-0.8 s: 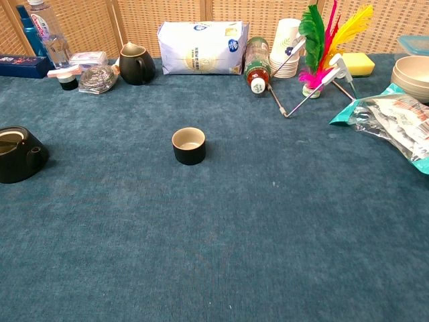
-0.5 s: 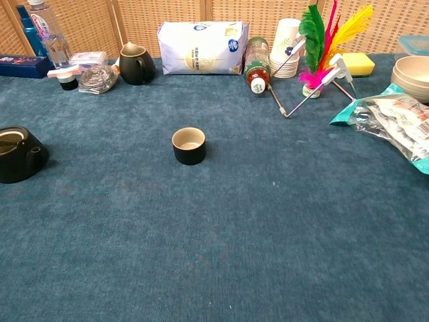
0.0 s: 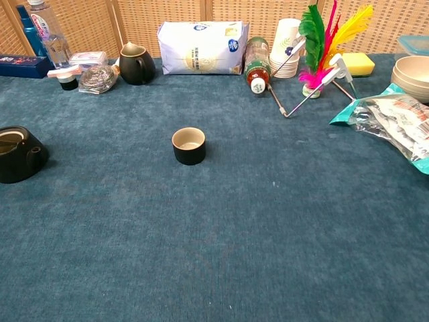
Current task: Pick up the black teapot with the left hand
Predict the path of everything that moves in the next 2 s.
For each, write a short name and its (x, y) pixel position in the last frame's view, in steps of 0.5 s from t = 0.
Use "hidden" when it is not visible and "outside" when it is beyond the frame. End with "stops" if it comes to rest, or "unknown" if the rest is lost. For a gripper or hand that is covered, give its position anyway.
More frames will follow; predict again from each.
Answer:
black teapot: (16, 154) (16, 154) (16, 154) (15, 154) (31, 117)

